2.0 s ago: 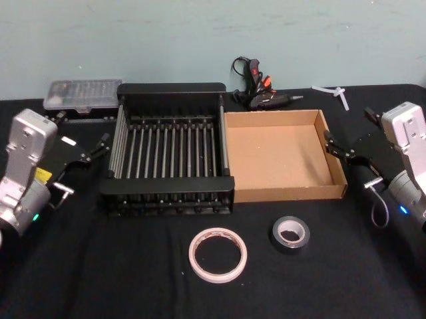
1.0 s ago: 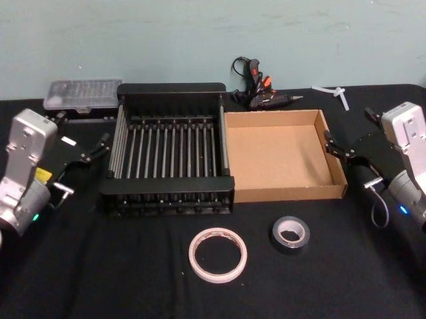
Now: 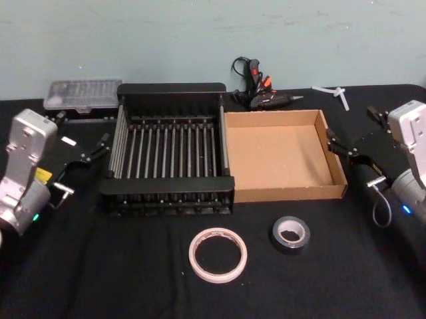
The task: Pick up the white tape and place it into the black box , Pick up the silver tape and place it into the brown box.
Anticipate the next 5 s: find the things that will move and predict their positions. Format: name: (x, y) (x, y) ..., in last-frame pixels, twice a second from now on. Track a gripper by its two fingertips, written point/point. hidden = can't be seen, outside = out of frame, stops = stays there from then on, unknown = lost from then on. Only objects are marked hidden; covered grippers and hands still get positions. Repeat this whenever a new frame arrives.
silver tape roll: (291, 235) (291, 235) (291, 235) (291, 235) (291, 235) (291, 235) (291, 235) (291, 235) (293, 233) (300, 233) (300, 231)
robot's right gripper: (330, 126)/(369, 107) (330, 133)/(369, 115) (308, 162)/(346, 144) (296, 200)/(332, 181) (292, 218)/(327, 200) (293, 224)/(327, 206) (291, 225)/(325, 207) (291, 225)/(325, 207) (297, 221)/(318, 210) (306, 218)/(312, 215) (306, 215)/(312, 212)

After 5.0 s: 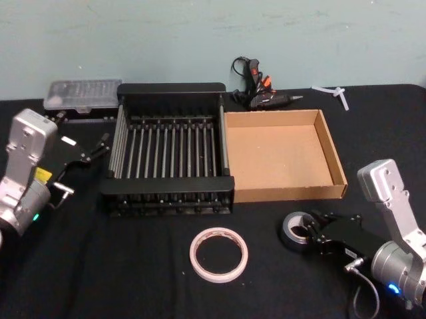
silver tape roll: (300, 231) (299, 203) (296, 165) (293, 134) (288, 131) (286, 135) (285, 141) stops
robot's right gripper: (306, 215)/(312, 212) (305, 184)/(311, 181) (303, 145)/(309, 142) (302, 112)/(308, 110) (293, 114)/(298, 112) (291, 121)/(297, 119) (287, 121)/(300, 117) (279, 124)/(307, 114) (276, 125)/(310, 113) (278, 120)/(312, 108) (275, 132)/(309, 113)

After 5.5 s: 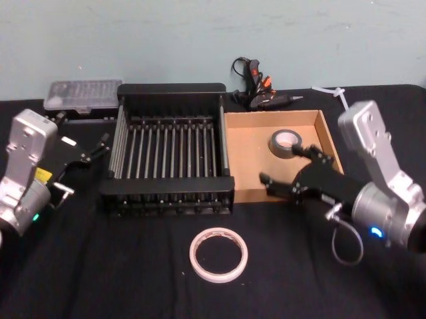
robot's right gripper: (260, 173)/(291, 148) (246, 219)/(273, 189) (232, 234)/(258, 202) (222, 235)/(247, 204) (216, 239)/(241, 208) (216, 242)/(240, 211) (216, 242)/(240, 212) (217, 242)/(240, 213) (222, 234)/(234, 219) (229, 229)/(232, 225) (229, 225)/(231, 222)

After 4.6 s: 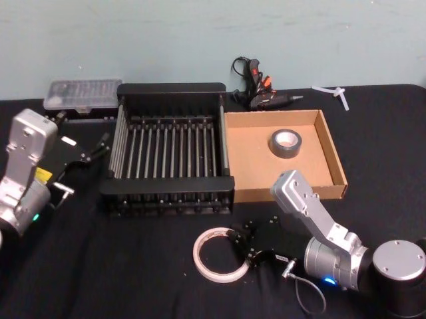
white tape roll: (222, 255) (221, 251) (219, 234) (213, 195) (204, 148) (188, 126) (180, 130) (179, 136) (181, 143) (183, 156) (183, 156)
robot's right gripper: (229, 229)/(232, 225) (228, 224)/(231, 220) (225, 208)/(227, 204) (225, 166)/(228, 163) (216, 120)/(219, 116) (200, 101)/(203, 98) (191, 106)/(194, 104) (191, 118)/(194, 116) (189, 118)/(195, 114) (182, 123)/(201, 109) (177, 125)/(205, 105)

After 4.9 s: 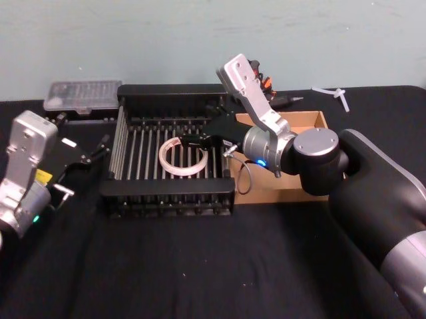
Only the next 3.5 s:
robot's right gripper: (177, 126)/(205, 106) (183, 112)/(213, 92) (228, 83)/(263, 66) (289, 93)/(326, 80) (302, 123)/(338, 112) (301, 127)/(337, 117) stops

